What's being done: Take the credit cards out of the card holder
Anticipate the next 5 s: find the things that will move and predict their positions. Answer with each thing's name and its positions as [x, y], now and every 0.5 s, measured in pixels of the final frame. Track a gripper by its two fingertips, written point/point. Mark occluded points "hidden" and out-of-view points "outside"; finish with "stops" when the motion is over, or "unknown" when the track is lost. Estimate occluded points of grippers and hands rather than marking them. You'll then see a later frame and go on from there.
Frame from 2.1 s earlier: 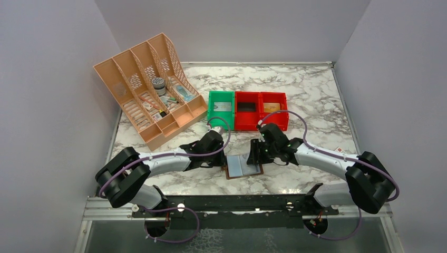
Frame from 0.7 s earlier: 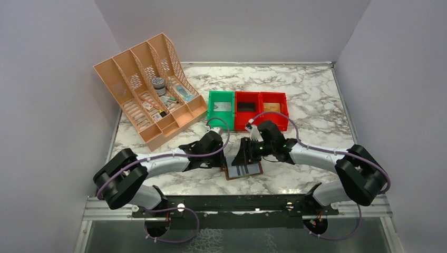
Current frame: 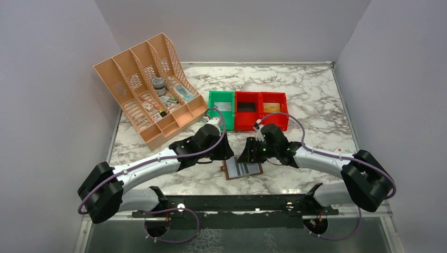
robot's left gripper: [227, 154]/[234, 154] [238, 163]/[244, 163] [228, 167]/[232, 167] stops
robot's right gripper: [238, 161]/[244, 161] [248, 154]/[254, 155] [240, 160]/[245, 160] [237, 165]/[241, 165] [238, 164]/[242, 164] [241, 164]/[242, 164] [244, 162]/[244, 163] [244, 163]/[245, 164] [246, 163]/[247, 164] stops

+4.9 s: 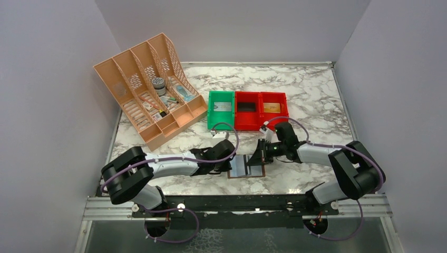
grey card with black stripe: [251, 164] [251, 164] [250, 165] [249, 165] [249, 165] [249, 165] [248, 164] [244, 160] [247, 146] [241, 118] [223, 106]
robot's left gripper: [229, 165]/[229, 165] [227, 166]/[227, 166] [224, 163]/[230, 163] [236, 166]/[236, 166] [232, 166]/[233, 166] [232, 166]/[233, 166] [232, 166]/[232, 166] [229, 165]/[229, 165] [218, 158]/[227, 158] [189, 145]/[208, 141] [173, 135]/[194, 131]
robot's right gripper: [247, 164]/[248, 164] [248, 162]/[248, 162] [246, 164]/[247, 164] [246, 164]/[246, 164] [245, 163]/[246, 164] [243, 165]/[244, 166] [242, 166]/[243, 167] [246, 160]/[246, 160] [249, 148]/[250, 148] [244, 118]/[245, 118] [222, 104]/[222, 103]

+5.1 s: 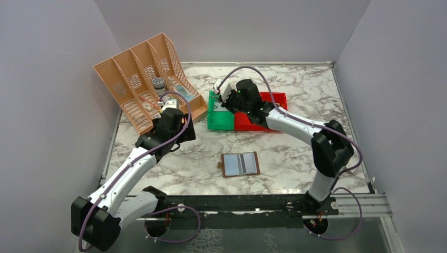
robot's left gripper: [170, 134]/[192, 131] [162, 132]/[184, 128] [163, 133]/[185, 129] [162, 132]/[184, 129] [161, 132]/[183, 128] [161, 133]/[183, 129] [161, 133]/[183, 129] [172, 133]/[193, 131] [199, 138]/[214, 137] [212, 140]/[225, 139] [231, 145]/[242, 146]
robot's right gripper: [222, 102]/[222, 101] [223, 103]/[224, 102] [224, 105]/[224, 104] [223, 106]/[223, 105] [224, 107]/[224, 103] [225, 111]/[226, 105] [223, 100]/[225, 94] [243, 118]/[251, 114] [251, 149]/[258, 148] [247, 151]/[255, 150] [247, 150]/[252, 149]

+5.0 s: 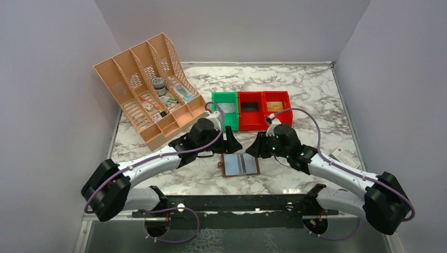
robot's left gripper: [231, 146]/[242, 147] [233, 158]/[240, 157] [237, 160]/[241, 159] [239, 163]/[241, 163] [240, 163]/[240, 163] [238, 163]/[238, 163] [237, 163]/[237, 163] [234, 161]/[234, 161] [233, 161]/[233, 161] [232, 161]/[232, 161] [226, 160]/[226, 160]
robot's right gripper: [246, 151]/[251, 150] [248, 153]/[252, 153] [250, 161]/[253, 161] [251, 162]/[253, 162] [250, 160]/[253, 159] [249, 168]/[251, 168] [247, 167]/[249, 168] [247, 162]/[249, 163] [247, 159]/[251, 158] [242, 159]/[245, 159] [241, 158]/[244, 158]

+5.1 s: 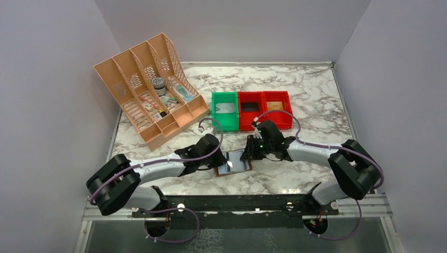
robot's right gripper: [241, 158]/[244, 158] [236, 158]/[240, 158] [236, 159]/[238, 160] [236, 159]/[238, 160] [236, 159]/[238, 160] [236, 159]/[238, 160] [234, 156]/[236, 156] [234, 162]/[236, 162] [234, 162]/[236, 162] [236, 156]/[239, 156] [243, 144]/[251, 145]

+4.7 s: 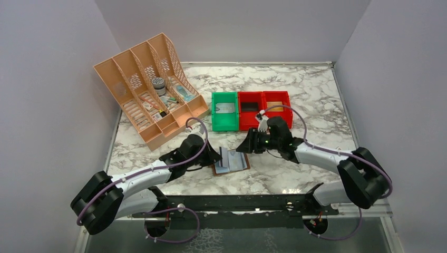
grey card with black stripe: [224, 157] [224, 156] [227, 152] [230, 148] [231, 147] [234, 147] [236, 145] [237, 145] [240, 138] [242, 135] [245, 126]
robot's left gripper: [221, 157]/[222, 157] [221, 156]/[222, 156] [224, 152]/[224, 152] [227, 149]/[227, 149] [228, 149]/[229, 149] [231, 148]/[231, 147] [232, 146]/[232, 146] [228, 147]/[233, 146] [217, 146]/[230, 145] [201, 140]/[219, 141] [176, 131]/[197, 131]
robot's right gripper: [237, 149]/[243, 149] [243, 144]/[251, 145] [238, 149]/[243, 148] [236, 151]/[240, 151] [236, 147]/[238, 147] [238, 146]/[238, 146] [239, 146]/[239, 146] [241, 146]/[241, 146] [243, 139]/[243, 139] [246, 137]/[246, 137] [248, 127]/[248, 126]

